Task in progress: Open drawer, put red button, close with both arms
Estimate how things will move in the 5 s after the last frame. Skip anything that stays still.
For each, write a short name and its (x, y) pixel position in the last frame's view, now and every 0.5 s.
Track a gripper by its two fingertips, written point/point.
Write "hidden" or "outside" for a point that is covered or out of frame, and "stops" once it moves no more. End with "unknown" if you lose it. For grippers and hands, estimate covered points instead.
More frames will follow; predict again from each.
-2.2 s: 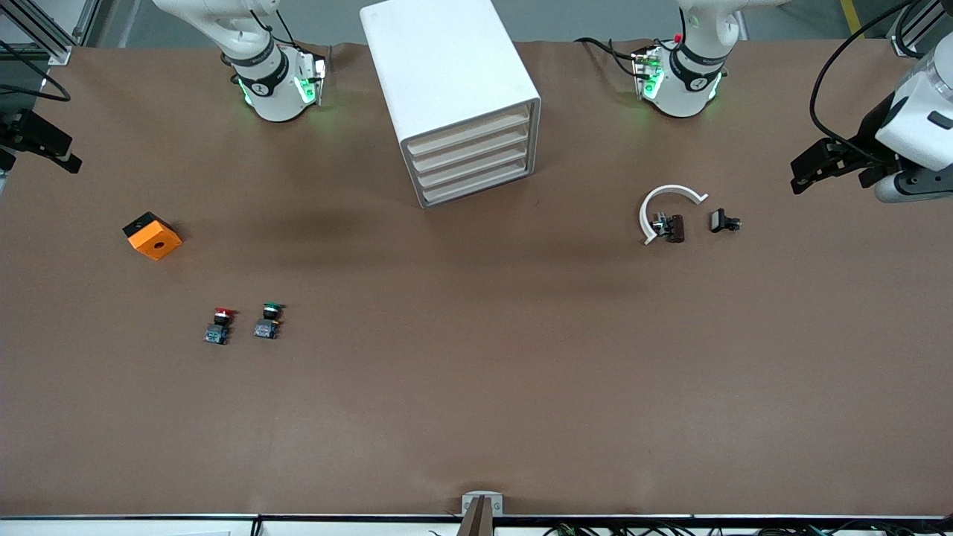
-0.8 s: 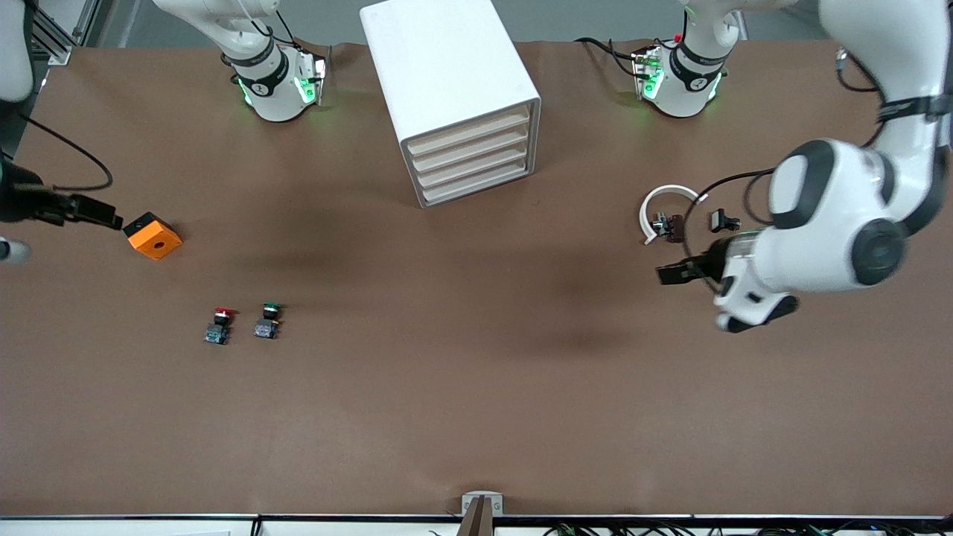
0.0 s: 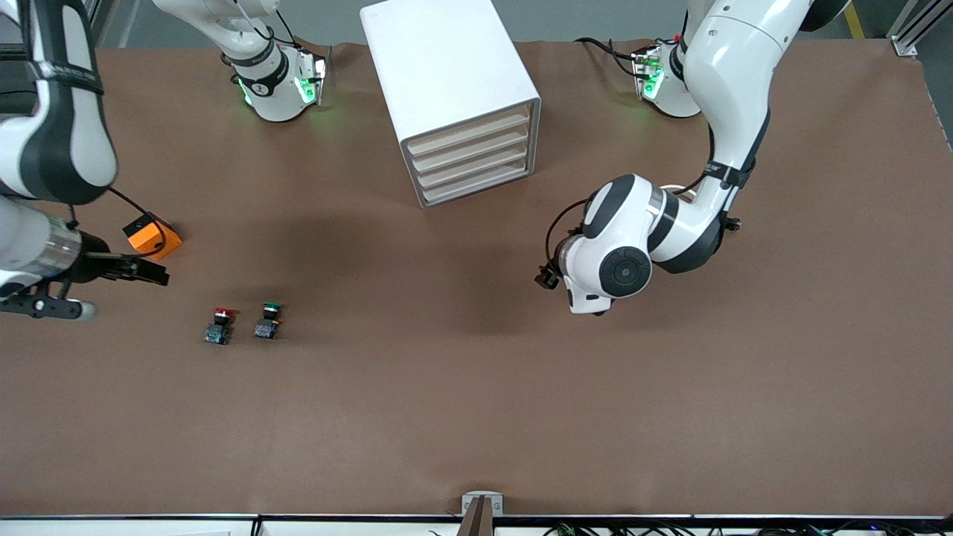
red push button: (219, 326) (219, 326) (219, 326) (219, 326) (219, 326) (215, 331) (200, 312) (270, 275) (354, 239) (436, 185) (493, 155)
white drawer: (450, 95) (450, 95) (450, 95) (450, 95) (450, 95) (452, 101) (470, 143) (479, 168) stops
robot's left gripper: (542, 267)/(568, 234) (529, 229)/(545, 193) (509, 198)/(514, 164) (487, 176)/(486, 152) (476, 155)/(475, 138) (475, 148)/(475, 144) (497, 190)/(496, 186) (505, 219)/(506, 209) (536, 275)/(539, 236) (598, 315)/(604, 270) (644, 320)/(667, 280)
robot's right gripper: (118, 276)/(165, 281) (162, 314)/(204, 319) (185, 330)/(224, 334) (195, 327)/(232, 334) (205, 330)/(232, 335) (206, 337)/(222, 340) (189, 318)/(206, 323) (258, 278)/(274, 287) (342, 242)/(358, 253) (421, 189)/(438, 198) (475, 159)/(491, 168)

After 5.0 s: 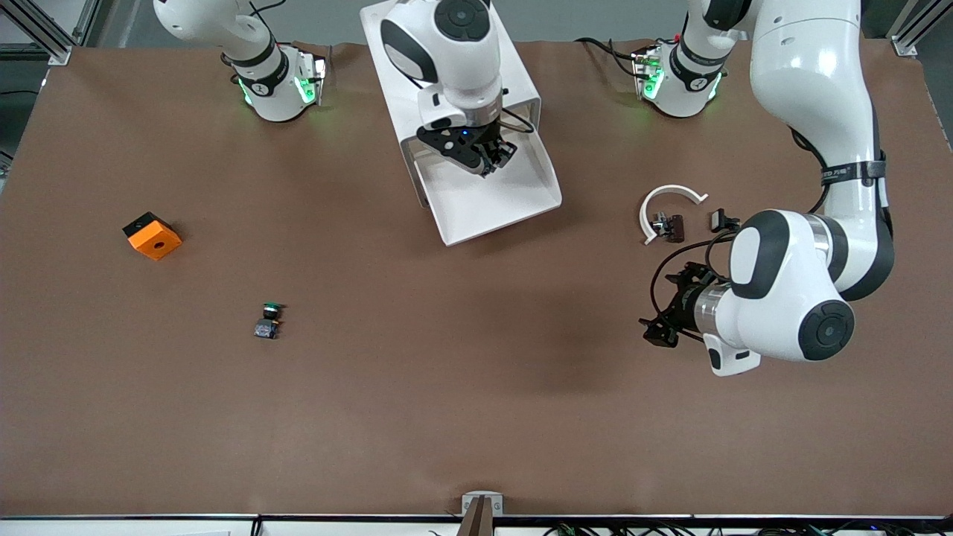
red push button: (496, 153) (510, 160) (514, 170) (513, 174) (510, 178) (508, 179) (508, 179) (508, 179) hidden hidden hidden
white drawer: (479, 168) (479, 168) (479, 168) (479, 168) (479, 168) (479, 168) (479, 168) (479, 168) (473, 152) (462, 124) (450, 97)
robot's left gripper: (645, 320)/(669, 280) (679, 313)/(718, 284) (690, 305)/(736, 286) (677, 297)/(723, 282) (642, 291)/(686, 279) (605, 288)/(647, 275) (560, 278)/(600, 265) (515, 253)/(553, 241) (490, 229)/(528, 219) (464, 196)/(501, 185) (459, 178)/(495, 167)
robot's right gripper: (477, 159)/(492, 168) (491, 163)/(506, 172) (499, 173)/(513, 182) (498, 176)/(512, 186) (492, 173)/(517, 190) (470, 183)/(511, 201) (364, 221)/(416, 230) (218, 252)/(275, 251) (104, 256)/(162, 255) (42, 246)/(97, 249) (28, 241)/(86, 244)

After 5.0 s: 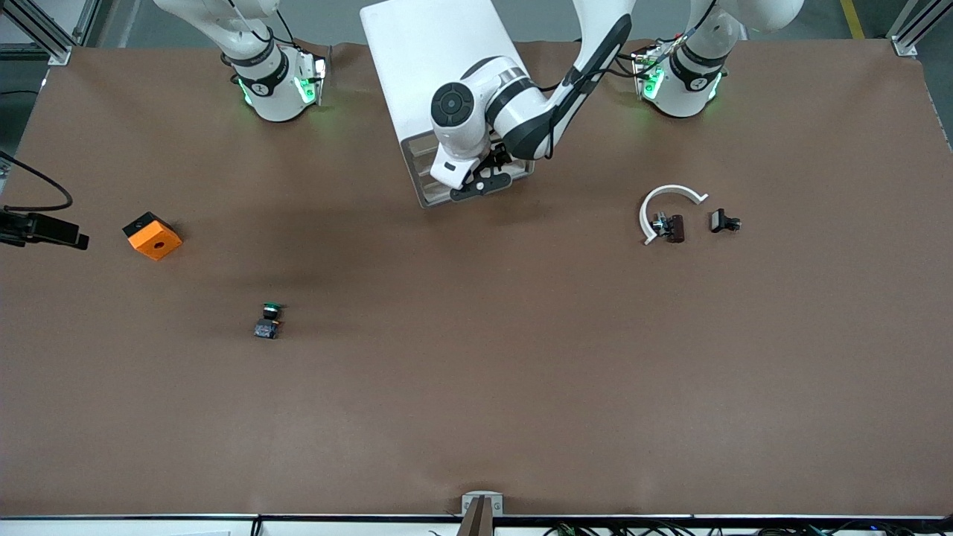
robot's left gripper: (459, 178)/(495, 167) (491, 238)/(529, 222) (593, 304)/(634, 284) (696, 294)/(743, 275) (769, 225)/(827, 215) (768, 195)/(828, 188) (780, 185)/(842, 179) (790, 183)/(852, 179) stops
robot's right gripper: (27, 240)/(84, 243) (11, 239)/(71, 242) outside/(58, 209) (20, 162)/(78, 169) (32, 159)/(91, 164) (22, 158)/(81, 164) (14, 158)/(74, 164) (16, 158)/(75, 164) (20, 155)/(79, 161) (24, 151)/(83, 158) (26, 152)/(85, 157)

